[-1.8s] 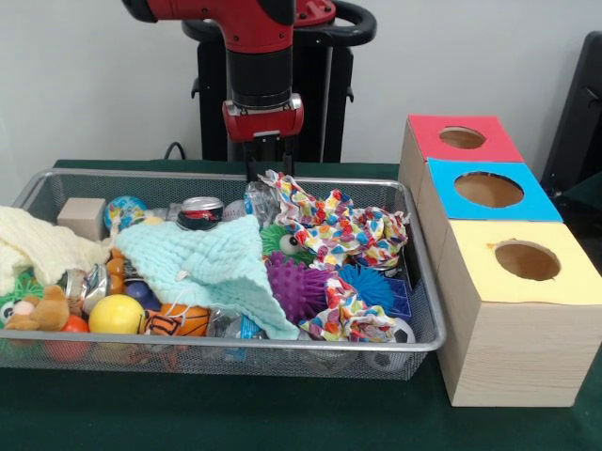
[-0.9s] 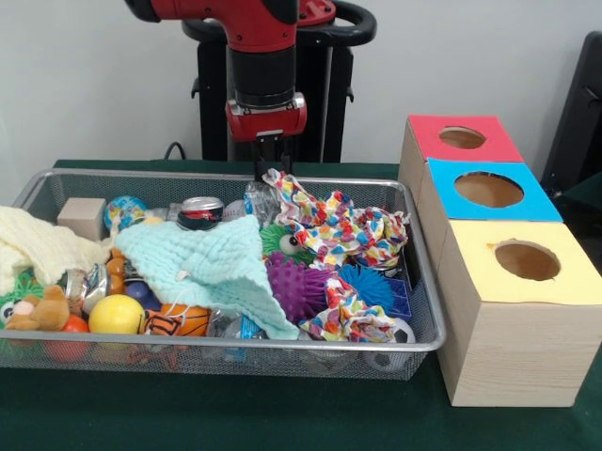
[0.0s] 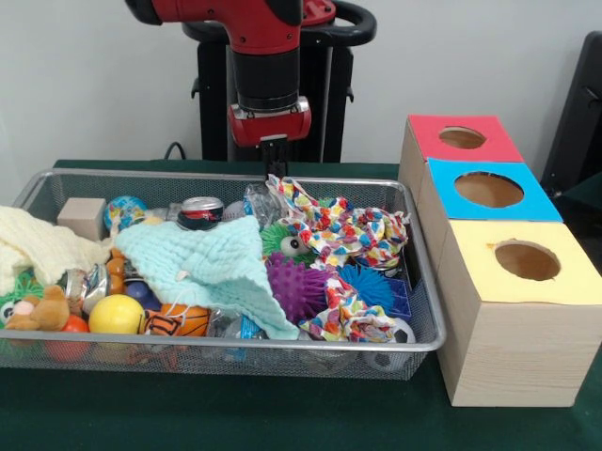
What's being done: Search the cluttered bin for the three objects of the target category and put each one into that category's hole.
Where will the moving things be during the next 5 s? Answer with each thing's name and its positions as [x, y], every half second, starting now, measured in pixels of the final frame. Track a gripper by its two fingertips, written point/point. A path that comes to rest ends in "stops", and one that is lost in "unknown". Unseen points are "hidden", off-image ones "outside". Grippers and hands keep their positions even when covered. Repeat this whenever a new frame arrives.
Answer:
gripper: [275, 184]/[275, 184] [279, 186]/[279, 186] [294, 183]/[266, 188] [295, 183]/[267, 189] [293, 179]/[264, 184] [283, 177]/[252, 182] [283, 185]/[252, 190] [308, 197]/[278, 204] [309, 203]/[280, 210] [301, 196]/[271, 202] [281, 193]/[250, 197]

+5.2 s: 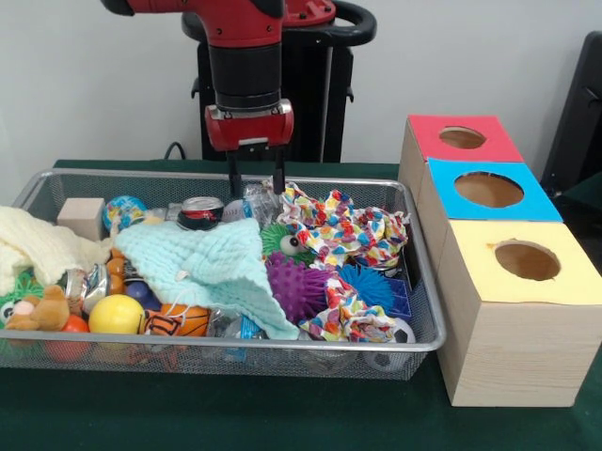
crushed clear plastic bottle: [262, 205] [261, 207] [259, 208] [266, 210] [272, 212] stops
gripper: [271, 192]/[240, 197] [266, 194]/[235, 198] [263, 199]/[233, 201] [278, 214]/[248, 217] [284, 218]/[255, 221] [273, 220]/[265, 221] [269, 221]/[269, 221] [274, 211]/[274, 211] [289, 207]/[289, 207] [299, 219]/[298, 219] [312, 217]/[280, 224]

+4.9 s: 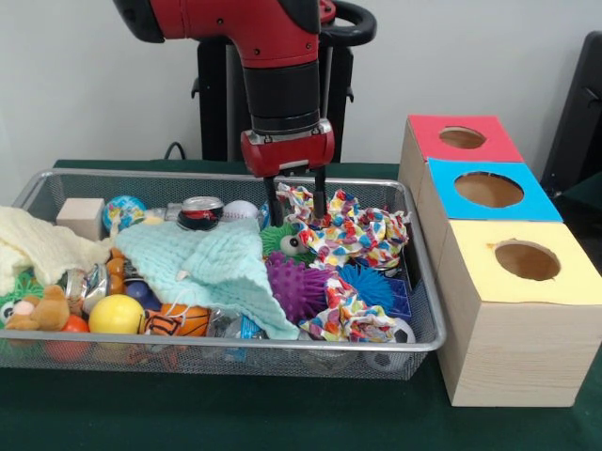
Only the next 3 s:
gripper: [313, 217]/[281, 224] [307, 209]/[276, 215] [314, 183]/[285, 188] [320, 186]/[292, 190] [320, 199]/[294, 204] [319, 201]/[292, 206] [294, 205]/[294, 205]

